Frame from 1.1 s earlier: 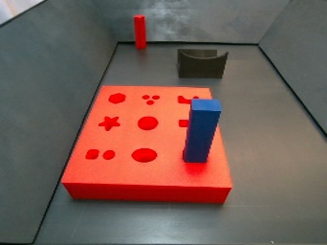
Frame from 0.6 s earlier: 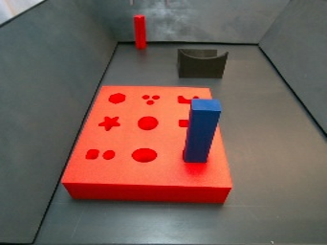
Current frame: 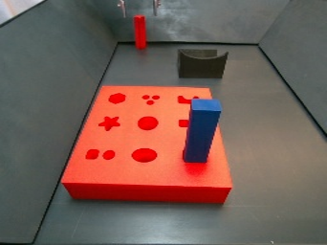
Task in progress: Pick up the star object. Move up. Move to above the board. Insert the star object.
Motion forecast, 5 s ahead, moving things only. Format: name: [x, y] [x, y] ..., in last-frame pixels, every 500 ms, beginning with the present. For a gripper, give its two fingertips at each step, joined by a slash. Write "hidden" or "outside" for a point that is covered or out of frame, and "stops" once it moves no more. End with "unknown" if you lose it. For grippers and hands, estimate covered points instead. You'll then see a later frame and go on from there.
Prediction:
red star peg: [140, 32] [140, 32] [140, 32] [141, 32] [140, 30] [140, 22] [139, 15] hidden hidden hidden hidden
gripper: [154, 15]/[128, 17] [151, 18]/[126, 20] [153, 23]/[129, 26] [146, 24]/[135, 25] [145, 23]/[134, 24] [145, 14]/[134, 15] outside/[133, 0] outside outside outside outside

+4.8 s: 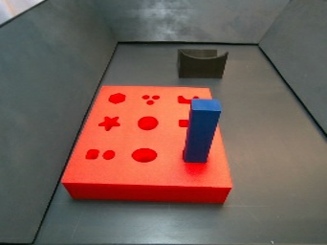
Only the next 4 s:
red star peg: hidden hidden [149, 0] [153, 2] [141, 11] [113, 42] [113, 74] [109, 94] [109, 103]
gripper: outside outside outside outside outside [130, 26]/[102, 24] [130, 63]/[106, 62] [128, 87]/[104, 85] [121, 87]/[97, 85]

